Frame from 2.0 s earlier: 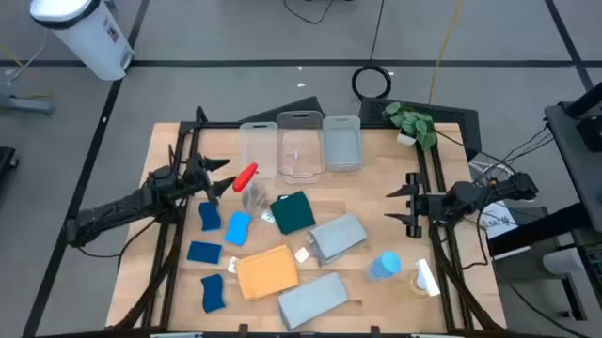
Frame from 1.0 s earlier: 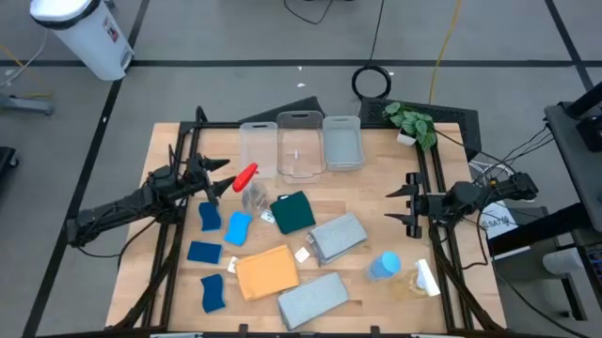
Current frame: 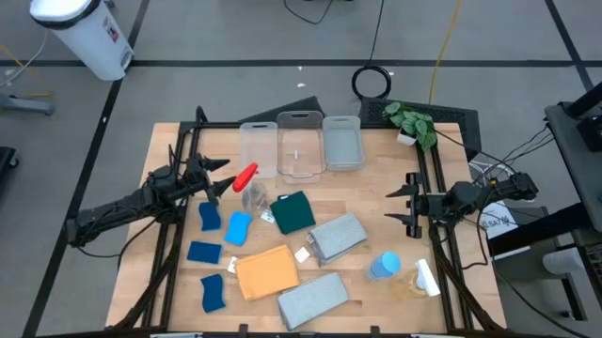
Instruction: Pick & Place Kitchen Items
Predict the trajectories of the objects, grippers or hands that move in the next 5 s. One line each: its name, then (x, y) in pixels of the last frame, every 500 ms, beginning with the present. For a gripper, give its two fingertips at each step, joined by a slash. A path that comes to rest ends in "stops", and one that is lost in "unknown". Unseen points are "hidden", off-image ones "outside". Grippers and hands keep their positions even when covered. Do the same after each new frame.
robot's left gripper: (231, 161)/(237, 178) (231, 161)/(237, 178) (231, 161)/(237, 178) (231, 161)/(237, 178) (231, 161)/(237, 178) (231, 162)/(237, 178) (230, 160)/(237, 177) (229, 158)/(236, 173) (230, 159)/(232, 166) (211, 199)/(226, 199) (203, 215)/(223, 214)

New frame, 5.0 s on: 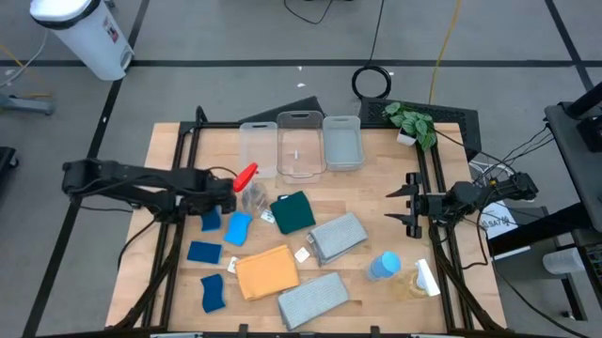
dark blue wavy sponge: (210, 216) (211, 215) (209, 213) (213, 199) (221, 174) (227, 151) (245, 135) (262, 141) (264, 146) stops
spray bottle with red nozzle: (252, 191) (252, 191) (252, 191) (252, 190) (258, 193) (281, 207) (294, 220) stops
robot's left gripper: (203, 215)/(223, 214) (202, 215)/(222, 215) (207, 211)/(215, 212) (213, 201)/(214, 202) (223, 174)/(224, 174) (230, 151)/(231, 152) (250, 135)/(251, 135) (263, 145)/(265, 145) (261, 145)/(266, 147) (257, 139)/(271, 144) (245, 164)/(257, 172)

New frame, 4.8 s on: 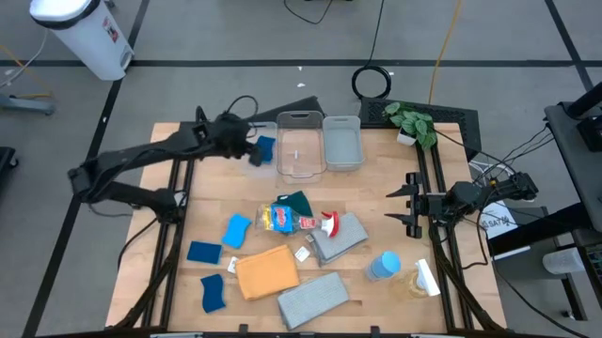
light blue sponge: (236, 230) (236, 230) (236, 230) (236, 230) (234, 229) (232, 225) (236, 210) (239, 199) (240, 195) (248, 186) (251, 159)
robot's left gripper: (255, 145)/(267, 152) (231, 195)/(244, 204) (229, 216)/(244, 226) (229, 227)/(242, 234) (228, 226)/(240, 233) (229, 227)/(230, 227) (236, 209)/(236, 209) (237, 195)/(237, 195) (237, 194)/(237, 194) (248, 185)/(248, 185) (254, 157)/(254, 157)

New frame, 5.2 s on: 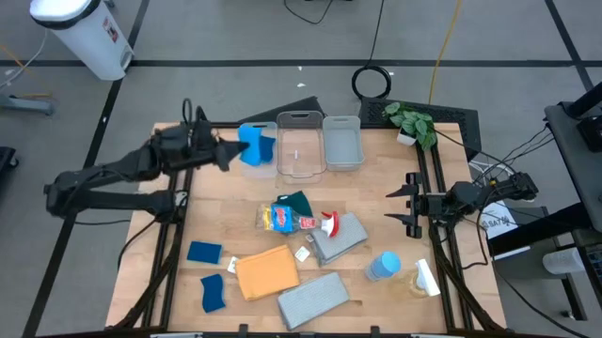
light blue sponge: (249, 145) (253, 134) (258, 127) (261, 137) (264, 143) stops
robot's left gripper: (250, 142)/(250, 142) (253, 124)/(253, 124) (255, 125)/(256, 125) (259, 137)/(259, 137) (261, 142)/(262, 142) (262, 144)/(266, 145) (259, 138)/(270, 139) (252, 151)/(259, 157) (235, 225)/(237, 239) (206, 248)/(209, 264) (212, 242)/(212, 257)

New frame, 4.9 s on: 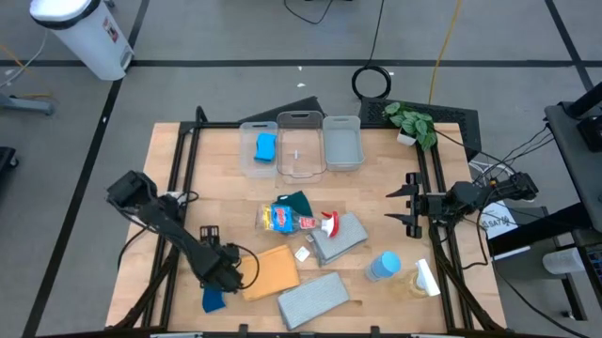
dark blue rectangular sponge: hidden (228, 240) (232, 237) (232, 237) (232, 235) (232, 233) (231, 227) (230, 216) (235, 193) (242, 167) (245, 153)
robot's left gripper: (207, 244)/(207, 260) (236, 227)/(239, 242) (227, 218)/(237, 228) (230, 227)/(239, 237) (229, 221)/(237, 231) (234, 228)/(234, 229) (234, 219)/(235, 220) (236, 215)/(236, 216) (238, 185)/(238, 186) (244, 160)/(245, 160) (247, 144)/(248, 145)

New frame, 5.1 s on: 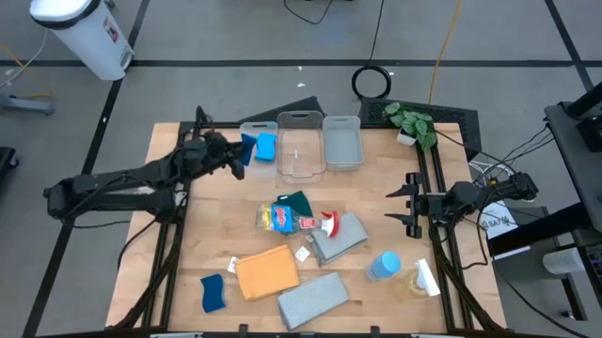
dark blue rectangular sponge: (245, 150) (253, 136) (257, 139) (255, 147) (256, 150) (257, 150) (257, 150) (258, 152) (260, 157) stops
robot's left gripper: (249, 142)/(249, 143) (257, 130)/(257, 131) (260, 134)/(260, 135) (258, 146)/(259, 147) (260, 149)/(260, 150) (260, 149)/(261, 151) (260, 149)/(261, 151) (261, 150)/(261, 151) (263, 157)/(263, 159) (265, 164)/(265, 165) (268, 157)/(269, 165)

